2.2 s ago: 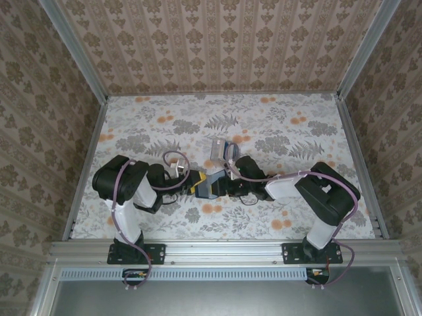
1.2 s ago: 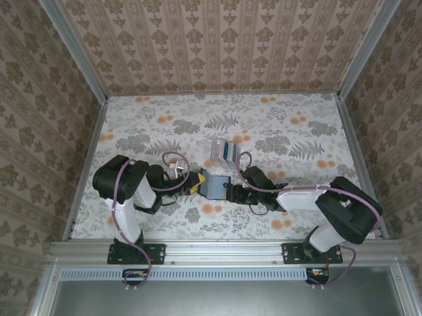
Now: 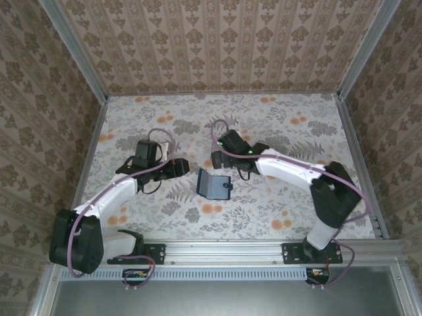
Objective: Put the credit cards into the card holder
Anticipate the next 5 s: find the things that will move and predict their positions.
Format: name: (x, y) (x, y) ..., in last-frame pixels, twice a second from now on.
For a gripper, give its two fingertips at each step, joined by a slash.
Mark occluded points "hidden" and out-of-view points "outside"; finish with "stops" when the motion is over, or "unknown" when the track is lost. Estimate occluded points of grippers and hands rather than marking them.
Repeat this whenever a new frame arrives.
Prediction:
clear card stand: (225, 151) (225, 151) (226, 151) (231, 151) (235, 152) (238, 152) (240, 152) stops
robot's left gripper: (176, 170)/(188, 167) (185, 176)/(197, 175) (188, 179)/(201, 180) (187, 179)/(200, 180) (187, 180)/(200, 181) (187, 181)/(200, 181) (188, 181)/(201, 182) (188, 181)/(201, 182) (187, 182)/(199, 182) (184, 187)/(193, 187) (188, 188)/(189, 188)
robot's right gripper: (219, 159)/(241, 155) (220, 152)/(243, 148) (221, 149)/(243, 146) (227, 148)/(248, 146) (233, 146)/(250, 144) (236, 147)/(249, 145) (238, 146)/(247, 145) (240, 146)/(241, 146) (240, 150)/(241, 150) (230, 183)/(230, 183) (220, 184)/(220, 184)

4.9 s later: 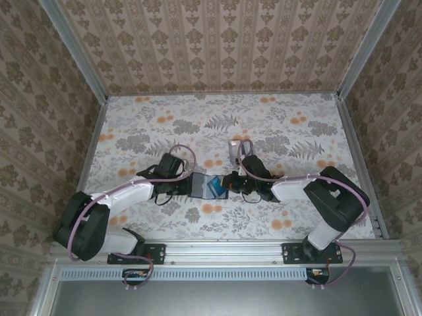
blue credit card: (218, 186) (215, 185) (212, 183) (210, 180) (208, 178) (207, 180) (205, 182) stops
robot's right gripper: (221, 183)/(222, 183) (219, 184)/(219, 184) (215, 181)/(215, 181) (213, 177)/(213, 177) (210, 177)/(210, 177) (207, 180)/(209, 180) (208, 184)/(209, 184) (204, 184)/(207, 184) (214, 181)/(221, 181) (219, 184)/(226, 184) (217, 185)/(224, 185)

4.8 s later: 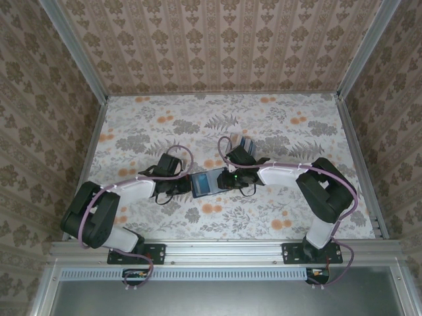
robot's right gripper: (219, 185)/(225, 185) (213, 185)/(219, 185) (211, 182)/(217, 184) (208, 180)/(215, 182) (214, 176)/(221, 177) (221, 185)/(229, 186) (220, 185)/(226, 185) (221, 184)/(228, 185) (223, 184)/(230, 184) (223, 184)/(229, 184) (218, 184)/(225, 184)

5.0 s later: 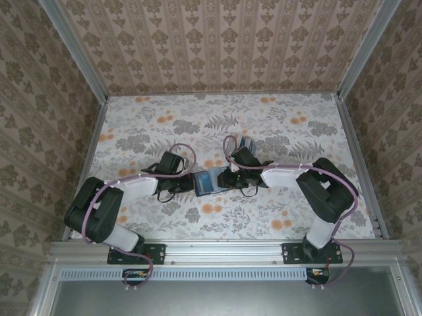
blue credit card: (206, 182) (205, 182) (198, 180) (197, 179) (197, 179) (197, 179) (197, 179) (197, 179) (199, 180) (201, 181) (203, 182)
robot's left gripper: (192, 186)/(192, 186) (191, 185)/(192, 185) (190, 172)/(193, 172) (196, 177)/(198, 176) (195, 174)/(197, 173) (194, 172)/(196, 171) (189, 172)/(195, 170) (197, 175)/(202, 173) (196, 175)/(205, 173) (196, 176)/(209, 173) (201, 176)/(213, 174)
robot's right gripper: (219, 184)/(225, 184) (212, 183)/(216, 184) (208, 182)/(213, 184) (207, 182)/(212, 183) (205, 181)/(212, 183) (203, 179)/(211, 182) (204, 180)/(211, 182) (205, 181)/(213, 183) (208, 180)/(216, 182) (213, 180)/(219, 182) (216, 179)/(223, 181)

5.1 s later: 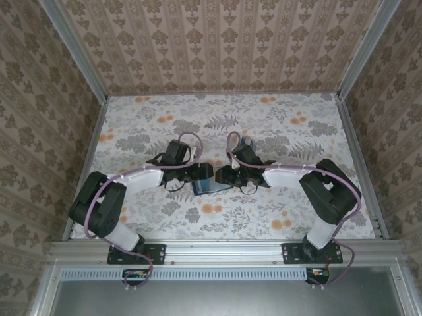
blue credit card: (203, 182) (203, 182) (203, 182) (203, 182) (203, 182) (203, 182) (209, 176) stops
robot's left gripper: (201, 176)/(212, 174) (198, 175)/(206, 173) (204, 178)/(206, 178) (208, 178)/(209, 178) (208, 177)/(209, 176) (206, 178)/(207, 178) (214, 181)/(214, 181) (213, 184)/(213, 184) (213, 187)/(213, 187) (204, 195)/(204, 195) (178, 183)/(180, 183)
robot's right gripper: (216, 179)/(224, 181) (215, 178)/(220, 180) (207, 175)/(216, 178) (211, 180)/(219, 182) (210, 182)/(216, 183) (217, 183)/(217, 183) (217, 181)/(217, 181) (217, 179)/(217, 179) (215, 179)/(216, 179) (207, 176)/(214, 177) (199, 173)/(206, 175)

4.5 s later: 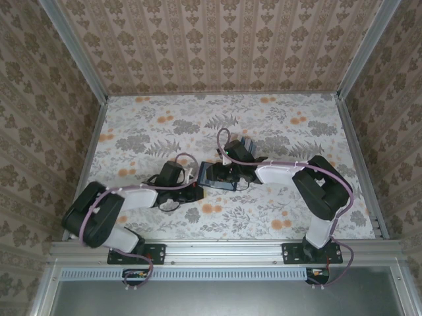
clear card stand: (241, 147) (241, 147) (241, 147) (241, 147) (242, 148) (251, 150) (259, 150) stops
green credit card: (242, 145) hidden hidden (242, 145) hidden hidden hidden hidden (229, 175) (227, 174) (224, 173)
robot's left gripper: (204, 195)/(205, 195) (178, 184)/(180, 183) (182, 172)/(190, 169) (183, 169)/(193, 165) (181, 168)/(192, 164) (180, 167)/(191, 164) (180, 167)/(191, 164) (183, 169)/(194, 166) (195, 176)/(202, 174) (200, 178)/(205, 177) (200, 179)/(203, 178)
robot's right gripper: (207, 176)/(214, 177) (199, 173)/(206, 175) (219, 157)/(231, 157) (229, 142)/(250, 140) (237, 145)/(259, 142) (252, 143)/(270, 141) (259, 147)/(259, 147) (257, 146)/(258, 146) (236, 173)/(236, 173) (226, 177)/(227, 177) (226, 173)/(226, 173)

